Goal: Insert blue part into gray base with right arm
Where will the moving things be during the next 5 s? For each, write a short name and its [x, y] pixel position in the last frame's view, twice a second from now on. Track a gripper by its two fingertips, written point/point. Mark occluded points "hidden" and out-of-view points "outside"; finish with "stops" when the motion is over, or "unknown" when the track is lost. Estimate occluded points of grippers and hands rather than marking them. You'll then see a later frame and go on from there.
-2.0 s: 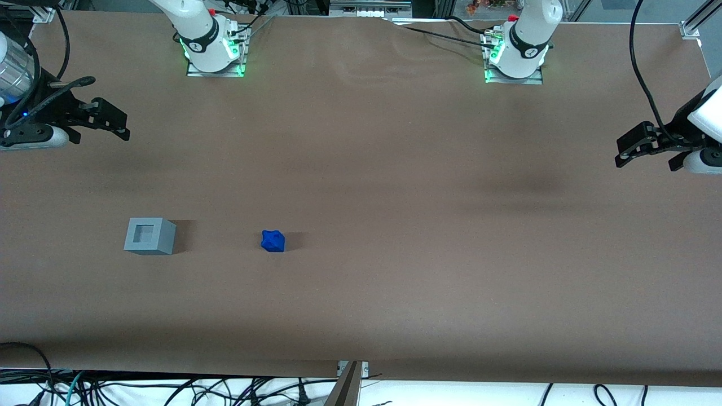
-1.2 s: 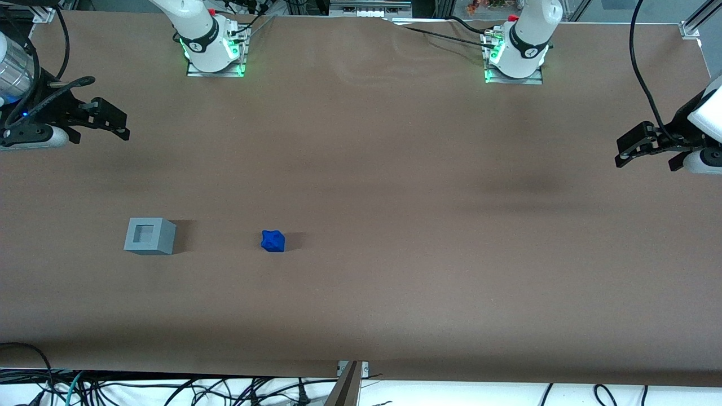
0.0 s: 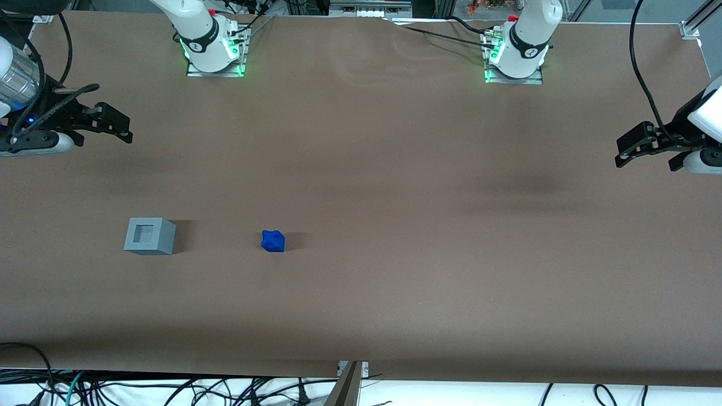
blue part: [273, 240] [273, 240] [273, 240] [273, 240] [273, 240] [273, 240] [273, 240] [273, 240] [273, 240] [267, 239] [257, 236]
gripper: [84, 142]/[128, 139] [86, 142]/[130, 139] [82, 141]/[127, 138] [82, 141]/[126, 138] [109, 158]/[151, 154] [207, 204]/[241, 206] [251, 240]/[282, 245] [258, 248]/[288, 252] [257, 244]/[287, 248] [263, 242]/[283, 244] [254, 239]/[271, 240]

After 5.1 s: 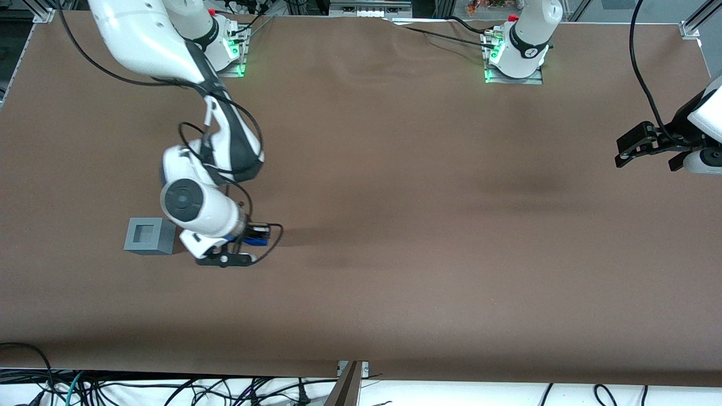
blue part: [255, 236] [175, 226] [136, 227] [132, 231] [136, 232] [138, 232] [134, 233] [134, 233] [136, 233] [139, 234] [142, 235]
gripper: [245, 236]/[262, 236] [149, 227]/[168, 223] [116, 229]/[134, 222] [120, 236]/[137, 231] [121, 235]/[139, 232] [122, 236]/[140, 233] [118, 237]/[136, 235] [119, 236]/[136, 235] [120, 235]/[137, 236] [127, 235]/[145, 236] [128, 237]/[145, 238]

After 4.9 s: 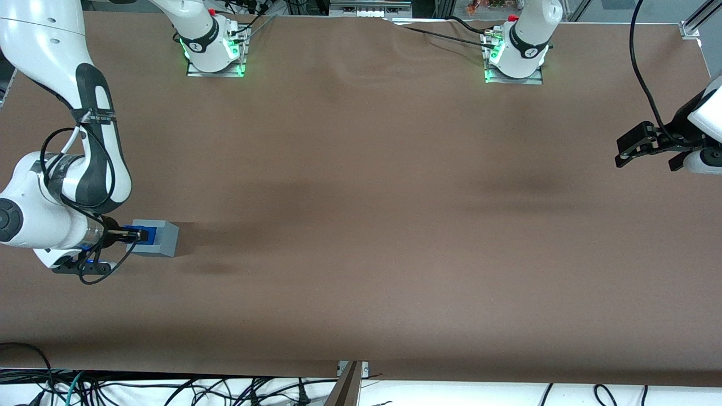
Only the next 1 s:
gripper: [128, 237]/[146, 238] [114, 238]/[148, 240] [79, 223]/[118, 224]

